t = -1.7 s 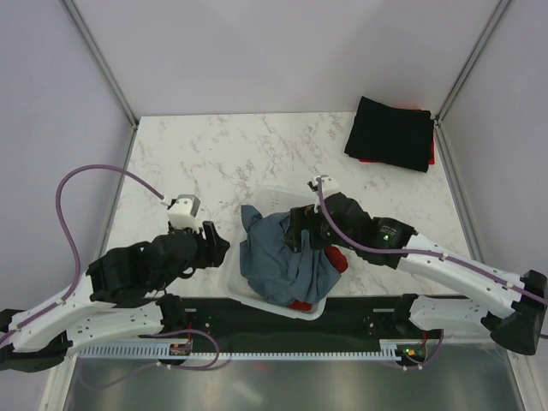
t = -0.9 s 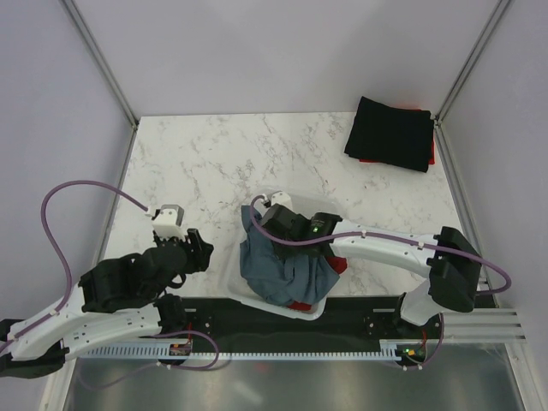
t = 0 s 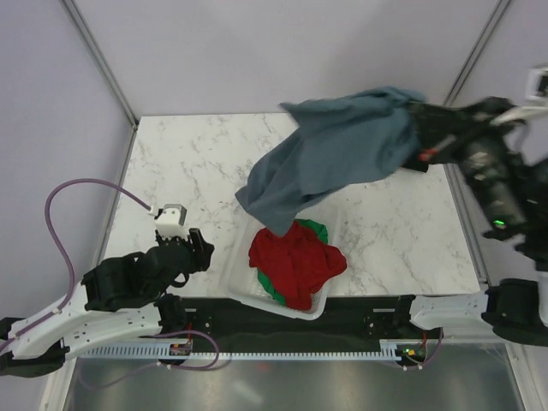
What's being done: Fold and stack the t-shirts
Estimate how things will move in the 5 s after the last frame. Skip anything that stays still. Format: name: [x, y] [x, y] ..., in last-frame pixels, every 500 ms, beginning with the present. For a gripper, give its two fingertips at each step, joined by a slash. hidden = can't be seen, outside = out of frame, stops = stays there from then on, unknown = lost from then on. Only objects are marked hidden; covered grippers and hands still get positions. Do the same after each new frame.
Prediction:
blue-grey t-shirt: [330, 154] [433, 207] [406, 236] [379, 265] [372, 264] [359, 258] [326, 247] [281, 243] [277, 255] [281, 260] [281, 260]
white plastic basket: [283, 253] [277, 246] [245, 211] [214, 177] [195, 157] [187, 142] [179, 128] stops
dark red t-shirt: [296, 263] [289, 255] [254, 216] [218, 176] [202, 155] [196, 138] [191, 123] stops
green t-shirt: [292, 260] [285, 253] [250, 217] [215, 180] [199, 160] [193, 145] [187, 132] stops
robot's left gripper: [195, 245]/[212, 246] [205, 246]/[230, 249] [242, 252]/[245, 252] [193, 209]/[195, 208] [190, 164]/[190, 162] [179, 155]/[176, 128] [159, 176]/[166, 150] [140, 190]/[158, 168] [152, 229]/[173, 209] [169, 243]/[184, 224] [195, 252]/[212, 236]
robot's right gripper: [403, 101]/[403, 101] [442, 155]/[442, 155] [349, 236]/[349, 236] [348, 235]/[348, 235] [343, 246]/[343, 246] [330, 253]/[330, 253] [263, 177]/[263, 177] [354, 178]/[386, 176] [338, 233]/[369, 235] [319, 261]/[349, 262] [336, 257]/[364, 264]

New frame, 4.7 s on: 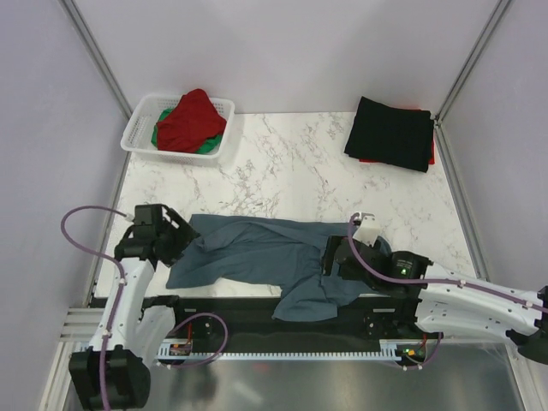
robot's left gripper: [183, 252]/[198, 234] [195, 249]/[211, 235] [203, 231]/[216, 223] [202, 245]/[217, 236] [211, 242]/[214, 240] [210, 240]/[210, 240] [205, 239]/[205, 239] stops
robot's right gripper: [322, 262]/[350, 264] [342, 257]/[369, 264] [342, 259]/[371, 266] [341, 259]/[369, 265] [339, 259]/[368, 265] [341, 255]/[369, 262] [328, 224]/[356, 227] [359, 200]/[387, 211] [341, 241]/[364, 252] [330, 210]/[354, 218] [358, 232]/[380, 242]

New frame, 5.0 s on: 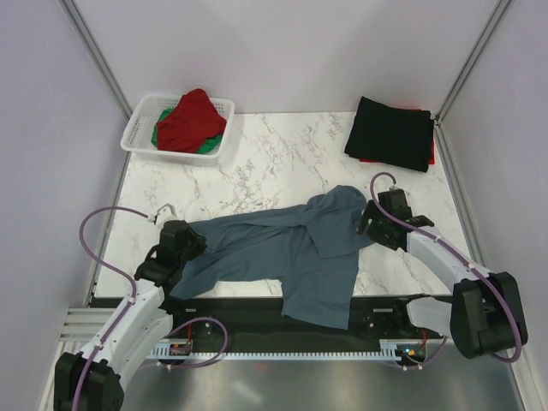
blue-grey t-shirt: [283, 253] [283, 253] [281, 252] [277, 268] [271, 297] [266, 327] [276, 302] [289, 271] [301, 242] [299, 241] [297, 241]
robot's left gripper: [203, 238]/[203, 238] [203, 238]/[203, 238] [200, 240]/[200, 240] [161, 176]/[161, 176] [83, 191]/[83, 191] [28, 239]/[28, 239] [161, 154]/[161, 154] [171, 203]/[193, 188] [192, 233]/[210, 221] [197, 242]/[215, 231] [189, 226]/[206, 214]
robot's right gripper: [358, 231]/[379, 241] [360, 233]/[377, 241] [367, 237]/[367, 237] [412, 147]/[412, 147] outside outside [427, 79]/[427, 79] [358, 134]/[387, 141] [348, 210]/[373, 218] [346, 241]/[370, 250] [338, 238]/[363, 247]

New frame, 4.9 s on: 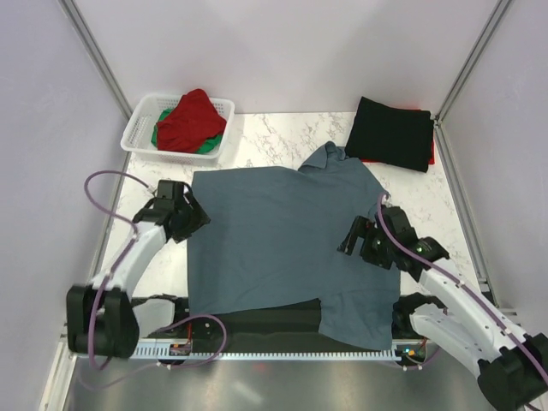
blue-grey t-shirt: [297, 241] [297, 241] [297, 241] [297, 241] [297, 241] [297, 241] [297, 240] [297, 239] [297, 238] [296, 236] [292, 218]
robot's left gripper: [190, 233]/[207, 221] [186, 222]/[206, 215] [185, 222]/[204, 215] [185, 222]/[204, 215] [185, 221]/[204, 215] [185, 221]/[203, 215] [185, 221]/[203, 215] [185, 221]/[202, 215] [199, 228]/[214, 221] [208, 238]/[222, 232] [207, 204]/[218, 197]
robot's right gripper: [339, 249]/[364, 259] [314, 164]/[339, 171] [305, 145]/[328, 152] [295, 119]/[316, 125] [298, 115]/[321, 120] [311, 147]/[333, 152] [297, 150]/[319, 155] [273, 133]/[293, 138] [337, 193]/[365, 198] [337, 221]/[363, 222] [326, 188]/[351, 190]

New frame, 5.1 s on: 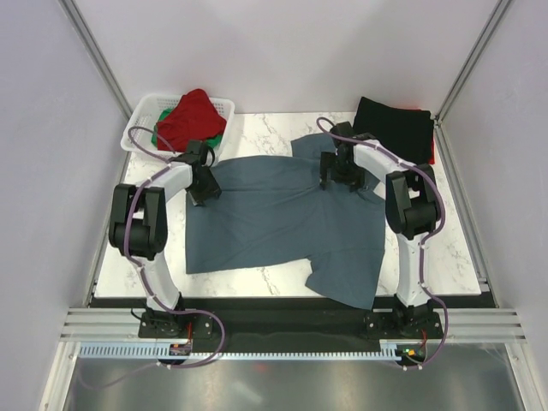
blue-grey t-shirt: [291, 216] [291, 216] [291, 216] [291, 216] [291, 215] [285, 203] [286, 204] [286, 204] [286, 204] [287, 207] [288, 212]
robot's left gripper: [205, 204]/[217, 198] [181, 235]/[194, 222] [189, 273]/[200, 260] [187, 275]/[192, 268] [191, 262]/[191, 262] [192, 259]/[192, 259] [192, 257]/[192, 257] [192, 257]/[192, 257] [192, 257]/[192, 257] [197, 241]/[197, 241] [190, 249]/[190, 249]
robot's right gripper: [326, 188]/[351, 190] [334, 206]/[362, 211] [324, 259]/[351, 265] [334, 263]/[361, 271] [339, 277]/[368, 283] [320, 219]/[347, 219] [329, 269]/[356, 273] [321, 269]/[336, 271] [331, 273]/[331, 273] [348, 255]/[348, 255] [374, 254]/[374, 254]

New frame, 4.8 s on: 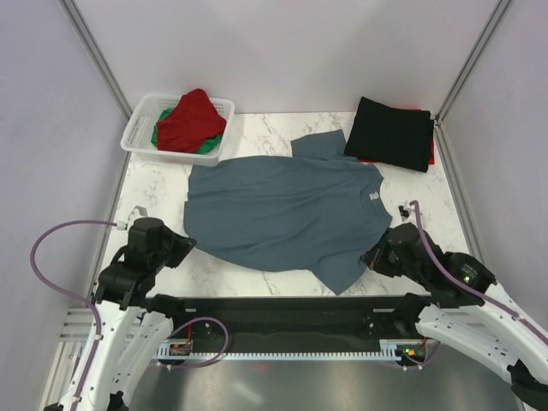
blue-grey t-shirt: [289, 210] [287, 216] [286, 207] [285, 203] [285, 203] [285, 201] [284, 198] [284, 195] [285, 203] [287, 215] [289, 227]
robot's left gripper: [194, 241]/[194, 241] [189, 255]/[189, 255] [189, 240]/[189, 240] [181, 229]/[181, 229] [179, 229]/[195, 215] [179, 253]/[193, 235] [187, 265]/[196, 248] [184, 240]/[184, 240] [183, 245]/[183, 245] [171, 259]/[187, 234] [165, 237]/[183, 220]
robot's right gripper: [362, 257]/[362, 257] [378, 248]/[378, 248] [359, 211]/[359, 211] [360, 187]/[360, 187] [348, 162]/[374, 171] [363, 223]/[387, 237] [367, 243]/[383, 253] [382, 241]/[382, 241] [391, 246]/[391, 246] [384, 227]/[406, 244] [338, 156]/[363, 163]

